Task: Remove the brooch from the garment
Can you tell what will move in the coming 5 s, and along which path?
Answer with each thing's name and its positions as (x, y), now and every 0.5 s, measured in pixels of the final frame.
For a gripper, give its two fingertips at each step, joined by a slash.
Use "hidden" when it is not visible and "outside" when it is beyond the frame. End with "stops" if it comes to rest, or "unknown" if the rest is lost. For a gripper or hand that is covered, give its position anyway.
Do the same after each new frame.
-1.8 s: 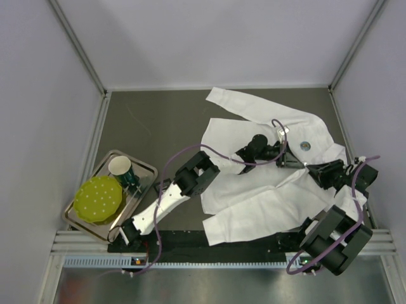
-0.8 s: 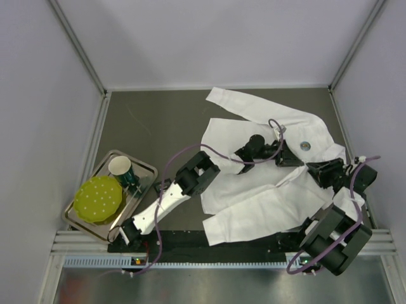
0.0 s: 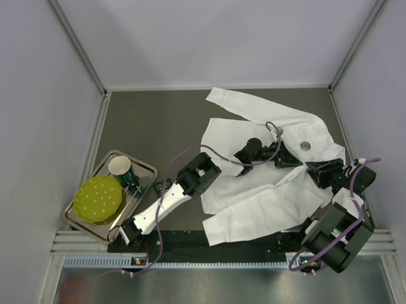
robot's left gripper: (302, 163)/(302, 163) (302, 164)/(302, 164) (303, 165)/(303, 165) (304, 164)/(304, 164) (301, 170)/(301, 170) (302, 172)/(302, 172) (305, 165)/(305, 165) (304, 167)/(304, 167) (304, 166)/(304, 166) stops
robot's right gripper: (308, 163)/(309, 170) (308, 164)/(308, 169) (307, 165)/(308, 169) (306, 164)/(308, 169) (304, 169)/(306, 172) (305, 171)/(307, 173) (307, 163)/(310, 166) stops

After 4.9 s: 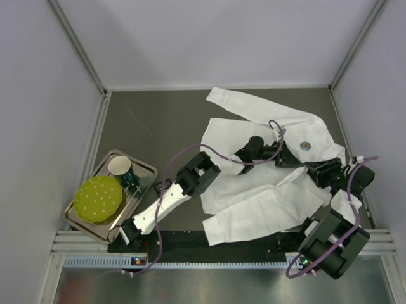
round white brooch: (304, 165) (303, 163) (303, 164) (303, 166) (303, 166) (303, 166) (303, 166) (303, 168) (303, 171) (304, 174) (303, 176)
robot's left gripper: (302, 164)/(302, 164) (301, 162)/(301, 162) (302, 164)/(302, 164) (301, 165)/(301, 165) (301, 166)/(301, 166) (302, 166)/(302, 166) (302, 166)/(302, 166) (303, 167)/(303, 167) (302, 172)/(302, 172) (304, 174)/(304, 174) (299, 178)/(299, 178)
robot's right gripper: (306, 163)/(308, 169) (306, 164)/(308, 171) (306, 164)/(307, 171) (306, 166)/(307, 169) (306, 165)/(307, 169) (306, 165)/(307, 168) (306, 167)/(306, 168) (306, 167)/(306, 168) (305, 172)/(306, 174) (307, 171)/(308, 173) (307, 169)/(311, 175)

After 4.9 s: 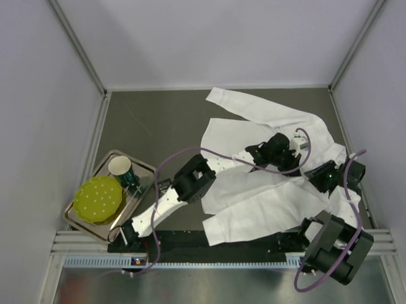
robot's right gripper: (306, 173)/(309, 178) (307, 167)/(311, 173) (306, 164)/(310, 172) (304, 166)/(307, 175) (304, 167)/(307, 173) (305, 168)/(306, 171) (304, 168)/(305, 171) (302, 168)/(304, 171) (300, 167)/(302, 169) (299, 166)/(300, 168) (301, 163)/(306, 172)

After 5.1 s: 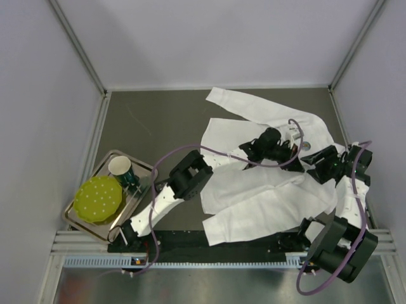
round white brooch: (305, 172) (303, 172) (301, 169) (299, 166) stops
robot's left gripper: (304, 171)/(304, 171) (302, 171)/(302, 171) (300, 167)/(300, 167) stops

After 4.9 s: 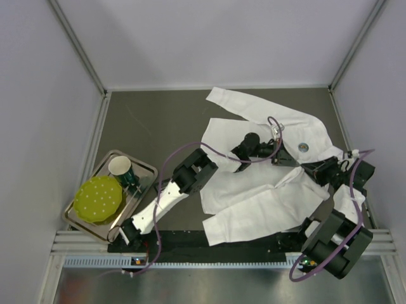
round white brooch: (300, 165) (299, 166) (298, 169) (298, 171) (298, 171) (299, 168) (302, 181) (304, 187) hidden hidden hidden
round blue brooch: (303, 148) (303, 148) (303, 148) (303, 148) (303, 148) (303, 148) hidden hidden (308, 155) stops
robot's left gripper: (299, 165)/(299, 165) (298, 166)/(298, 166) (298, 168)/(298, 168) (297, 171)/(297, 171) (298, 173)/(298, 173) (300, 170)/(300, 170) (301, 193)/(301, 193) (298, 178)/(298, 178) (279, 158)/(279, 158) (252, 134)/(252, 134) (241, 129)/(241, 129)
robot's right gripper: (302, 165)/(303, 167) (301, 165)/(302, 167) (300, 168)/(301, 170) (299, 171)/(300, 172) (299, 170)/(300, 172) (300, 165)/(302, 168) (298, 158)/(303, 164) (306, 165)/(316, 178) (321, 163)/(332, 179) (315, 148)/(326, 161) (301, 135)/(311, 143)

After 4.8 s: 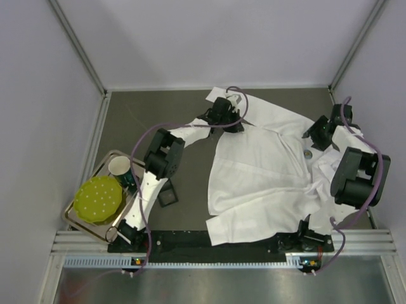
white shirt: (274, 172) (274, 172) (273, 172) (272, 172) (271, 171) (266, 169) (258, 168) stops
round white brooch: hidden hidden (206, 108) (183, 121) (176, 127) (178, 129) (183, 131) (198, 136) (230, 147) (239, 153) (241, 158)
round blue brooch: (308, 155) (308, 155) (308, 155) hidden (307, 154) (303, 150) (291, 141) hidden hidden hidden hidden
robot's left gripper: (242, 130)/(242, 130) (229, 127)/(229, 127) (212, 114)/(212, 114) (180, 116)/(180, 116) (175, 130)/(175, 130) (177, 130)/(177, 130) (182, 132)/(182, 132) (198, 138)/(198, 138) (229, 151)/(229, 151) (238, 153)/(238, 153) (240, 159)/(240, 159)
robot's right gripper: (303, 138)/(311, 145) (285, 131)/(297, 137) (272, 117)/(288, 120) (227, 124)/(242, 124) (219, 126)/(226, 126) (205, 122)/(205, 122) (182, 119)/(183, 119) (197, 115)/(210, 114) (247, 159)/(262, 157) (243, 172)/(250, 166) (243, 165)/(245, 160)

